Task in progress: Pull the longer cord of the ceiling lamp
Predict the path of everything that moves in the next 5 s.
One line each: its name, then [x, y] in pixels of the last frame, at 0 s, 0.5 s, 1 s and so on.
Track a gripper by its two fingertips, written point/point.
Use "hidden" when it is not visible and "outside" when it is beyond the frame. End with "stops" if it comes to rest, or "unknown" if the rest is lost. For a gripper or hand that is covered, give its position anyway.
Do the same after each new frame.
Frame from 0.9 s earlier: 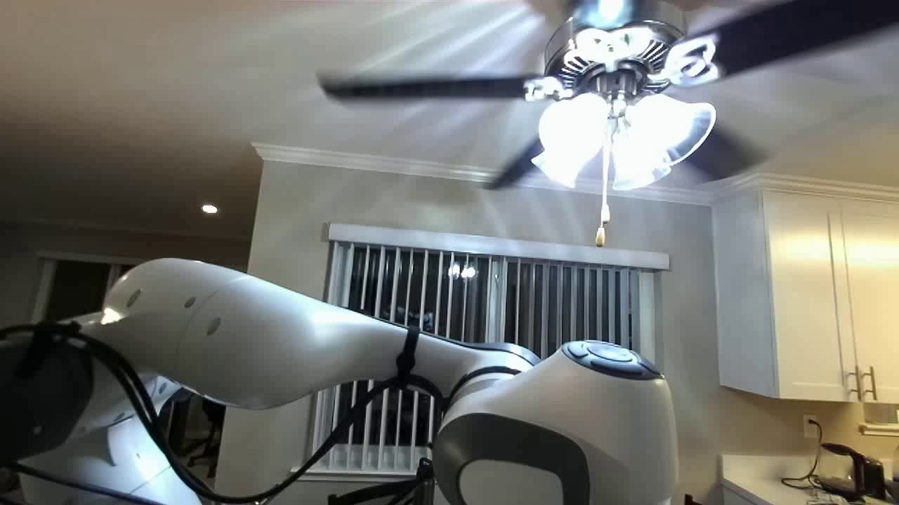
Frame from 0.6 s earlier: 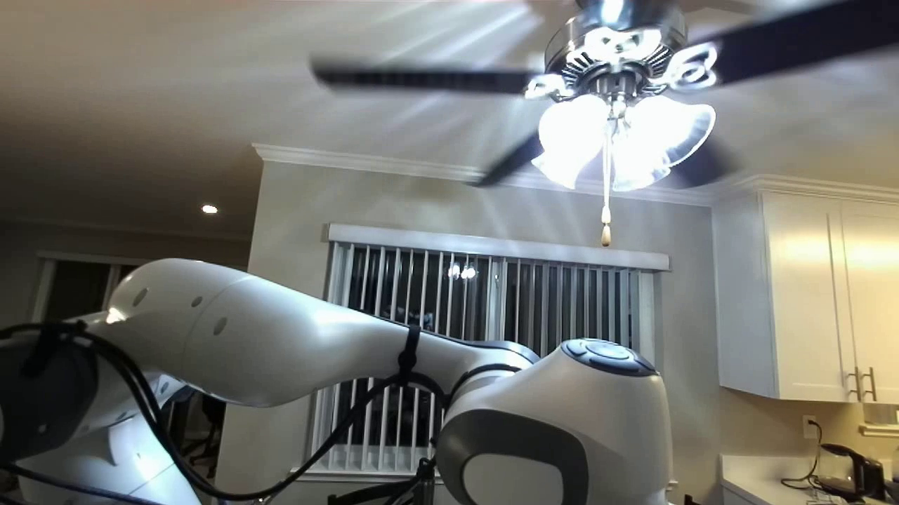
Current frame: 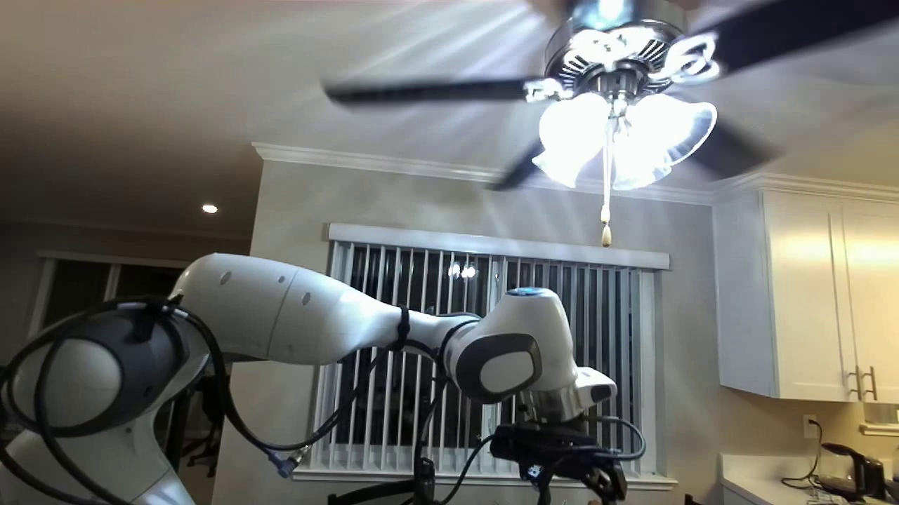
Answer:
gripper: outside [640, 431]/[589, 428] [615, 368]/[570, 371] [576, 309]/[537, 319] [581, 286]/[543, 298] [588, 290]/[549, 302] [603, 271]/[565, 286] [599, 239]/[564, 257] [619, 251]/[585, 271] [637, 243]/[601, 264] [641, 232]/[604, 255]

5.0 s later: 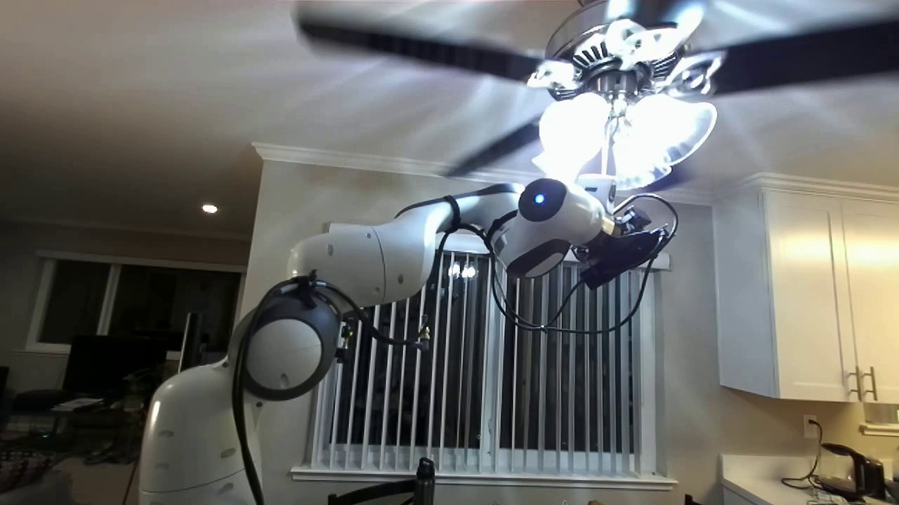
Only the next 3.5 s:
gripper: [641, 232]/[604, 255] [650, 237]/[610, 258] [646, 226]/[606, 246] [641, 229]/[612, 243] [631, 234]/[622, 239] [629, 238]/[625, 240] [636, 242]/[632, 244] [645, 254]/[622, 261]

